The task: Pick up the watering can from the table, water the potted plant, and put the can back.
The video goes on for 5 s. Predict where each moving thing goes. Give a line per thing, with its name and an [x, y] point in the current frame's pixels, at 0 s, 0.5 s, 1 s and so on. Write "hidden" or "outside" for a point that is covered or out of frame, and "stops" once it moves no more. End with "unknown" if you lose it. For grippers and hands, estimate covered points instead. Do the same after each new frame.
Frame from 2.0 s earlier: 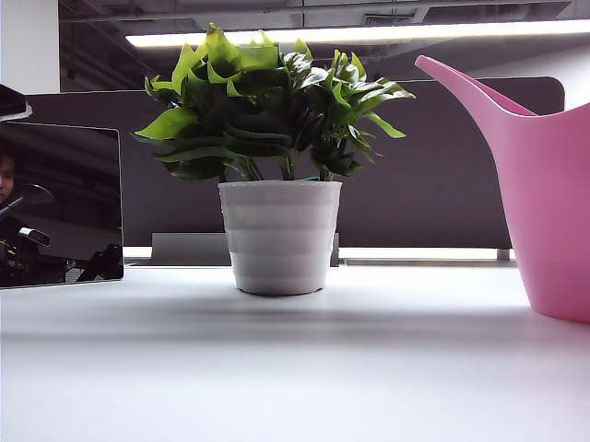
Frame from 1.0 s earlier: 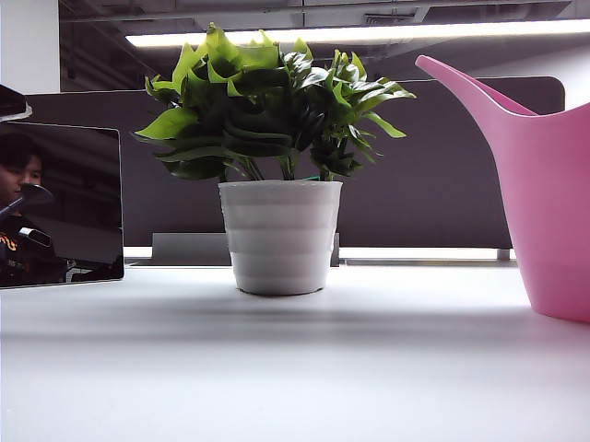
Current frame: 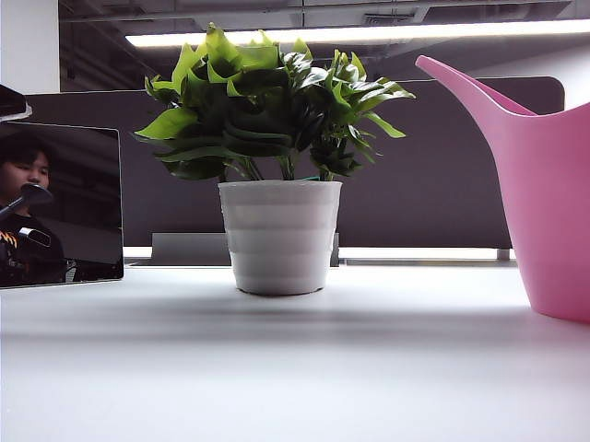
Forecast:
pink watering can: [560, 195] [562, 193] [567, 179] [571, 164] [572, 89] [570, 48] [565, 45] [566, 34] [565, 31] [564, 33] [564, 25]

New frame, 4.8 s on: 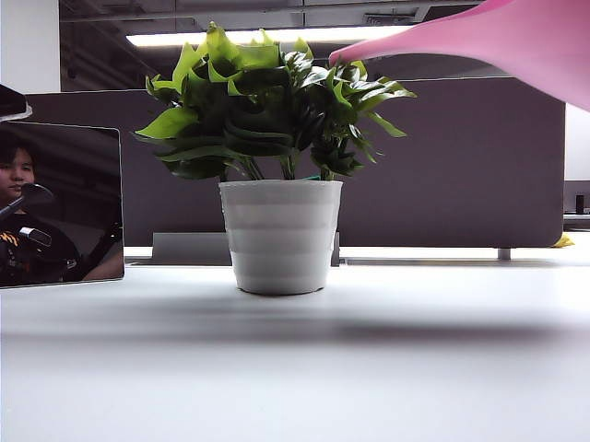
pink watering can: [563, 32] [563, 19] [561, 14] [560, 11] [560, 11] [562, 11] [569, 13] [579, 19] [582, 45] [580, 100] [578, 142]

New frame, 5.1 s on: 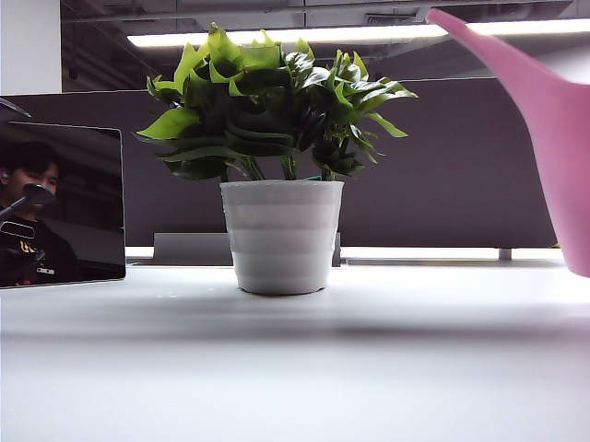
pink watering can: [578, 150] [577, 180] [576, 187] [576, 188] [574, 189] [571, 190] [571, 192] [568, 192] [569, 181] [572, 173] [572, 171]

